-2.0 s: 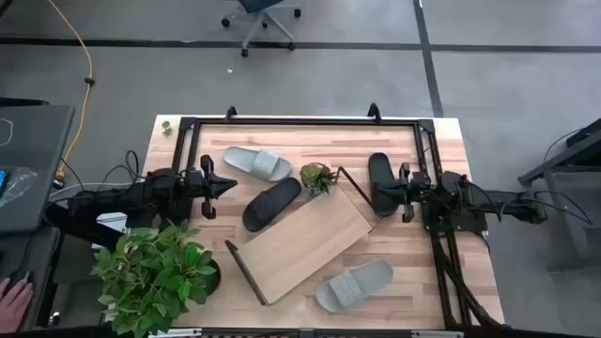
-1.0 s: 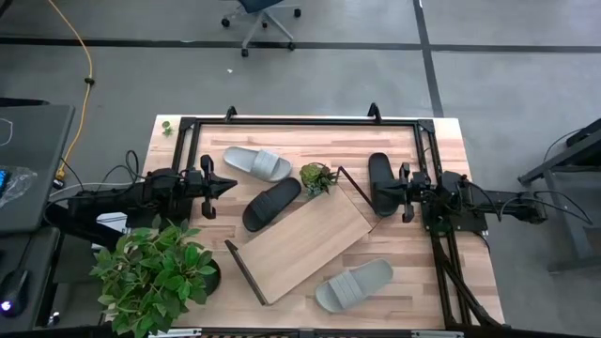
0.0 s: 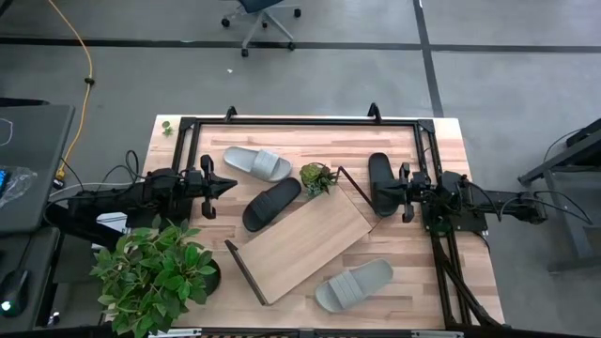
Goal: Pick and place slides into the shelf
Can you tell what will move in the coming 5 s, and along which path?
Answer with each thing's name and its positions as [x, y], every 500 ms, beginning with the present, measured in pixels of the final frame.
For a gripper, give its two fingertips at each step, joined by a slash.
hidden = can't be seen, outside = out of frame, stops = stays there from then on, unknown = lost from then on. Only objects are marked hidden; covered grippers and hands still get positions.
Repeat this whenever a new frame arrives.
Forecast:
robot's right gripper: [376, 189]/[376, 189] [376, 189]/[376, 189] [376, 188]/[376, 188] [397, 159]/[397, 159] [429, 123]/[429, 123] [433, 99]/[438, 96] [420, 112]/[426, 109] [404, 130]/[409, 128] [393, 141]/[398, 140] [398, 173]/[402, 172] [388, 178]/[391, 176]

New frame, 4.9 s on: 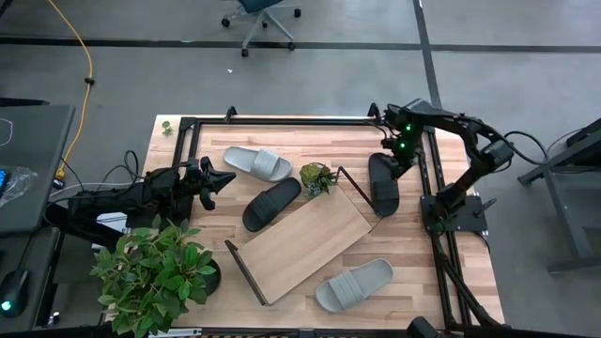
black slide sandal: [383, 184] [383, 184] [383, 184] [383, 184] [383, 184] [383, 184] [384, 185] [385, 185] [388, 178] [388, 160] [382, 139]
robot's right gripper: [392, 180]/[395, 179] [385, 177]/[387, 174] [383, 176]/[386, 173] [381, 181]/[382, 174] [384, 187]/[385, 181] [382, 188]/[383, 184] [383, 187]/[383, 186] [384, 186]/[384, 186] [384, 183]/[384, 183] [384, 170]/[384, 170] [383, 145]/[383, 145]

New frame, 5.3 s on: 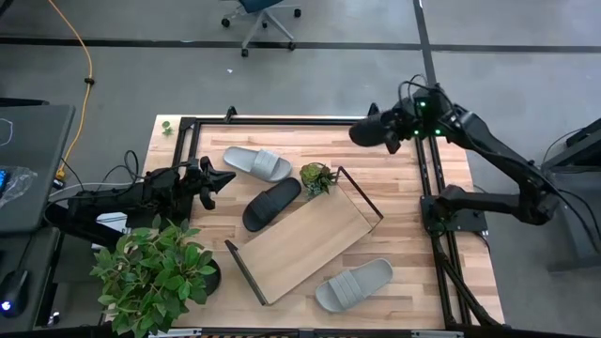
black slide sandal: [378, 127] [365, 126] [352, 125] [339, 136] [328, 165] [323, 189] [321, 203] [319, 217] [316, 229] [312, 235] [311, 237]
robot's left gripper: [236, 175]/[236, 175] [235, 172]/[235, 172] [235, 172]/[235, 172] [235, 172]/[235, 172] [235, 172]/[235, 172] [235, 172]/[235, 172] [237, 181]/[237, 182] [238, 185]/[238, 185] stops
robot's right gripper: [378, 129]/[378, 129] [365, 120]/[365, 120] [349, 131]/[349, 131] [342, 139]/[342, 139] [330, 175]/[330, 175] [328, 199]/[328, 199] [329, 224]/[329, 224] [327, 235]/[327, 235] [320, 239]/[320, 239] stops

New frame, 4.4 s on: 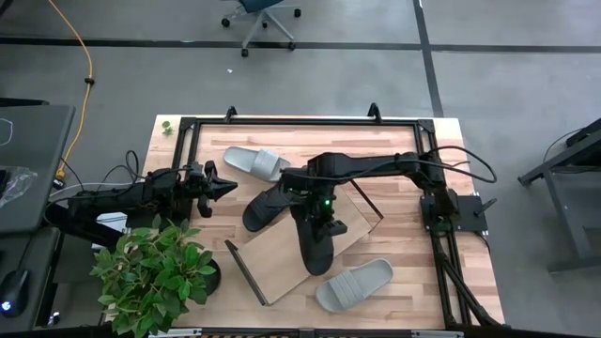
black slide sandal: [312, 235] [311, 237] [311, 238] [311, 243] [311, 253] stops
robot's left gripper: [238, 186]/[238, 186] [238, 186]/[238, 187] [238, 187]/[238, 187] [238, 186]/[238, 187] [238, 186]/[238, 187] [238, 186]/[238, 187] [235, 193]/[235, 193] [246, 188]/[245, 189] [254, 176]/[253, 176] [259, 178]/[258, 180] [265, 179]/[260, 188]
robot's right gripper: [318, 242]/[318, 242] [316, 240]/[316, 240] [318, 248]/[318, 248] [315, 250]/[313, 248] [313, 251]/[308, 245] [286, 221]/[284, 217] [298, 205]/[298, 203] [306, 171]/[306, 170] [324, 169]/[324, 168] [352, 167]/[353, 166] [368, 182]/[368, 181]

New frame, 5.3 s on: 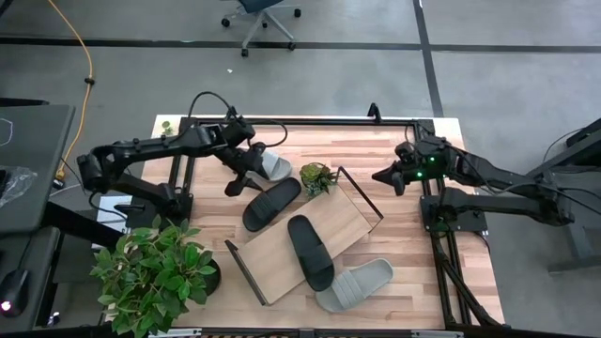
black slide sandal: [271, 204] [271, 204] [271, 204] [271, 204] [271, 204] [270, 204] [272, 195] [274, 185] [278, 173] [277, 165] [269, 157]
robot's left gripper: [268, 180]/[263, 190] [275, 191]/[268, 200] [274, 195]/[267, 203] [271, 199]/[263, 205] [268, 203]/[261, 209] [265, 206]/[262, 208] [264, 202]/[263, 202] [267, 191]/[267, 191] [273, 182]/[273, 182] [272, 173]/[272, 173] [267, 166]/[267, 167]

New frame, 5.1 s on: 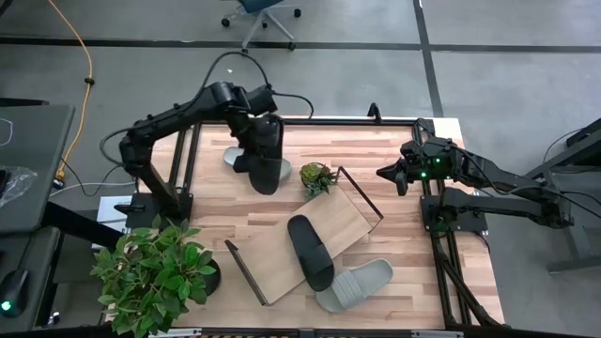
black slide sandal: [267, 155] [262, 165] [258, 175] [257, 185] [264, 200] [272, 220] [275, 232] [272, 239] [270, 244] [270, 250] [270, 254]
robot's left gripper: [265, 164]/[264, 164] [258, 167]/[258, 168] [256, 189]/[256, 189] [262, 199]/[262, 199] [265, 209]/[265, 210] [272, 232]/[272, 232] [275, 248]/[275, 249] [276, 250]/[276, 250] [274, 252]/[274, 253] [275, 257]/[275, 257] [277, 262]/[277, 263]
robot's right gripper: [376, 173]/[376, 172] [375, 176]/[375, 175] [373, 177]/[373, 176] [375, 176]/[374, 175] [374, 173]/[373, 171] [366, 173]/[365, 170] [362, 173]/[361, 170] [365, 179]/[363, 176] stops

